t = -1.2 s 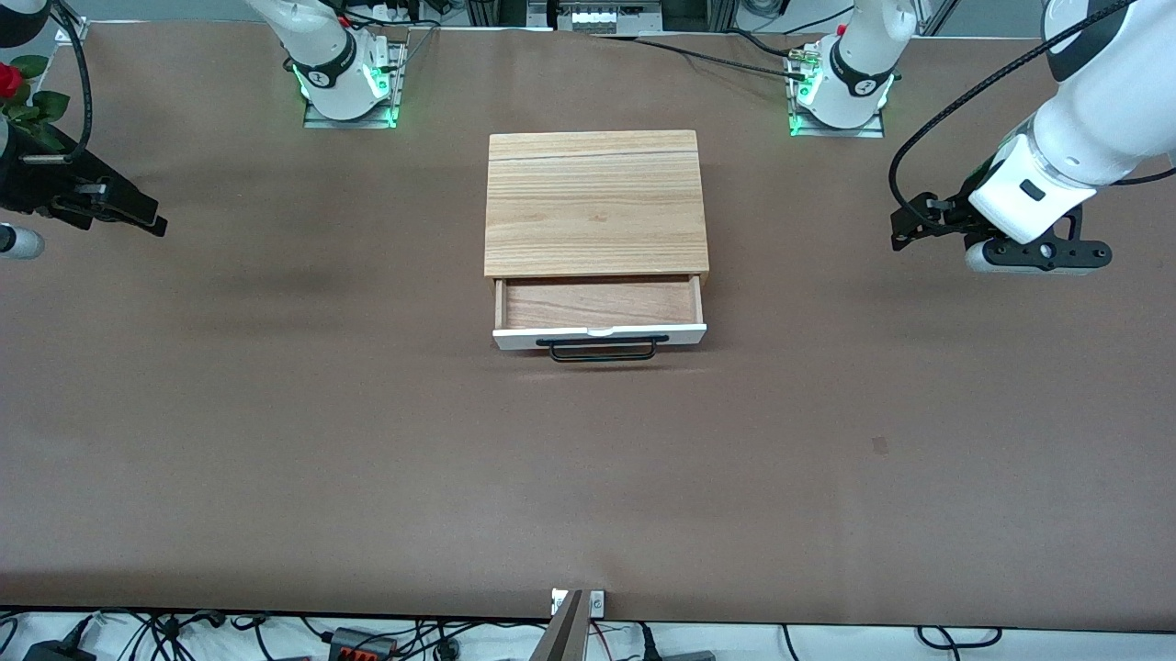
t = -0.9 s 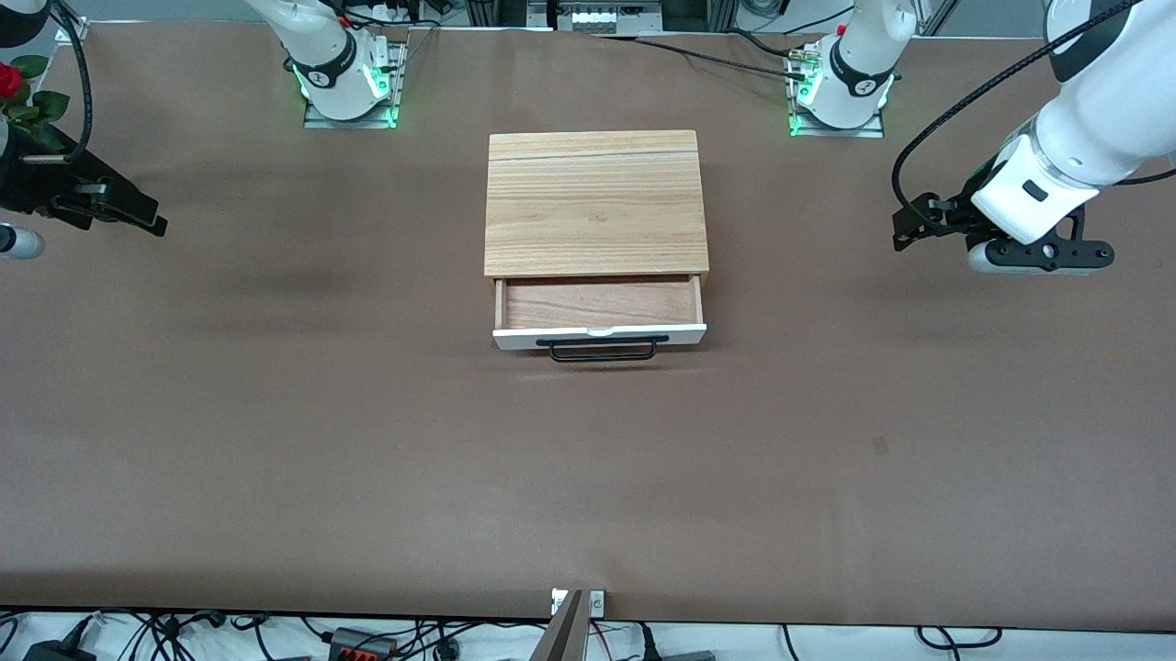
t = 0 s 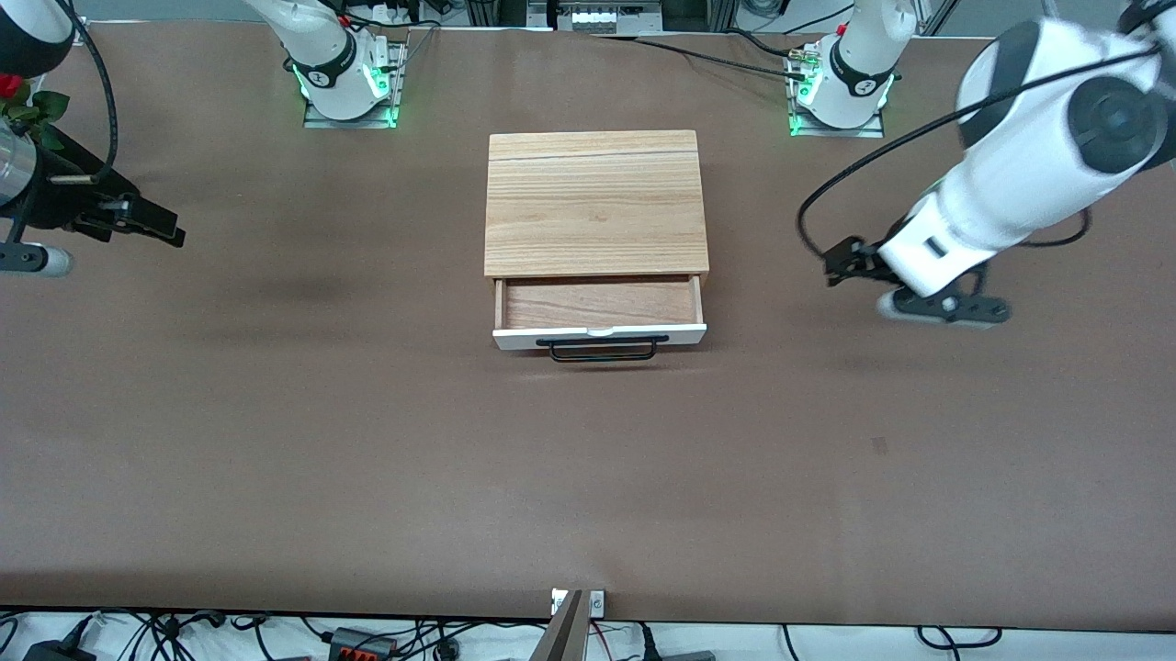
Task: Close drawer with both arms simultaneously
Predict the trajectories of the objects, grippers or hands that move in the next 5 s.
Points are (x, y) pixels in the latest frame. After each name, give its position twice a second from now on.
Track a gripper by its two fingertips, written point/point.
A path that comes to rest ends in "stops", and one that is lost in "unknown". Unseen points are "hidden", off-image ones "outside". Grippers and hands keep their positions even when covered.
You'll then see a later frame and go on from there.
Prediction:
white-fronted wooden drawer with black handle: (599, 312) (599, 312) (599, 312) (599, 312) (599, 312) (599, 308) (599, 298) (599, 287) stops
robot's left gripper: (833, 280)/(897, 286) (757, 332)/(814, 337) (715, 357)/(769, 363) (687, 353)/(740, 361) (678, 344)/(730, 353) (670, 330)/(722, 340) (662, 316)/(713, 328) (656, 307)/(706, 319) (656, 293)/(706, 306) (661, 303)/(712, 315) (686, 330)/(740, 340)
robot's right gripper: (113, 236)/(180, 241) (211, 295)/(273, 292) (343, 343)/(395, 335) (428, 377)/(477, 368) (475, 369)/(523, 357) (480, 365)/(528, 353) (489, 340)/(536, 326) (485, 315)/(532, 301) (484, 307)/(531, 294) (480, 313)/(528, 299) (410, 344)/(463, 331)

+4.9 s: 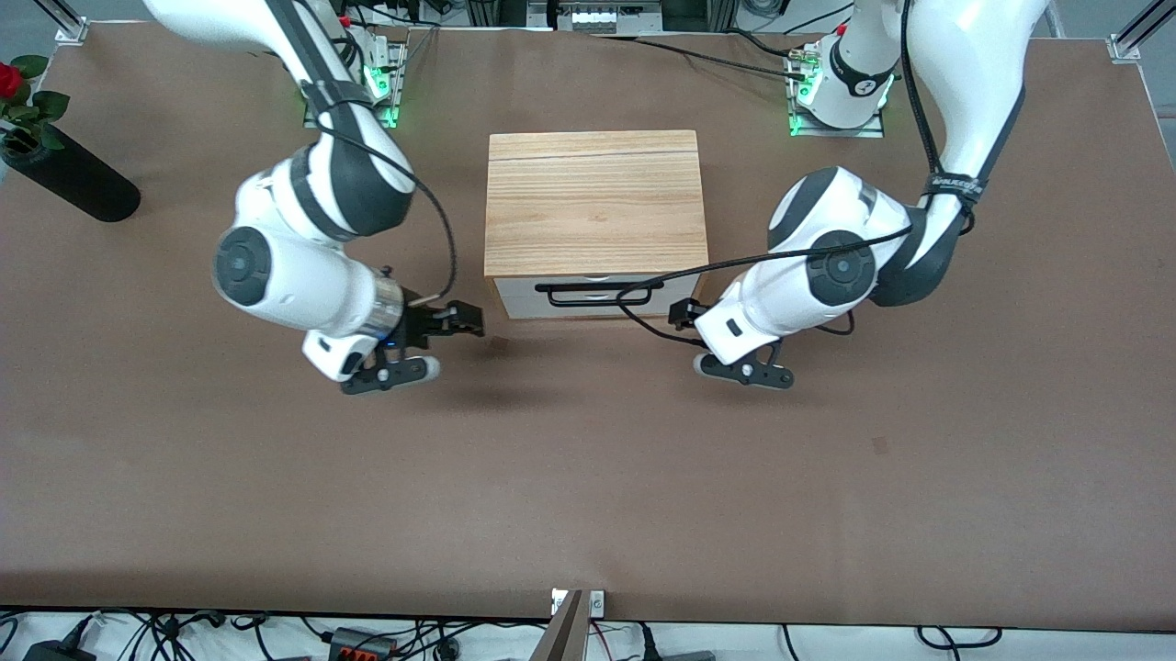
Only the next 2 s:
robot's left gripper: (678, 324)/(732, 335) (764, 333)/(825, 336) (907, 264)/(978, 256) (901, 253)/(971, 248) (906, 250)/(976, 245)
robot's right gripper: (431, 342)/(482, 330) (289, 319)/(353, 307) (186, 299)/(259, 289) (135, 269)/(207, 263) (81, 248)/(153, 247)

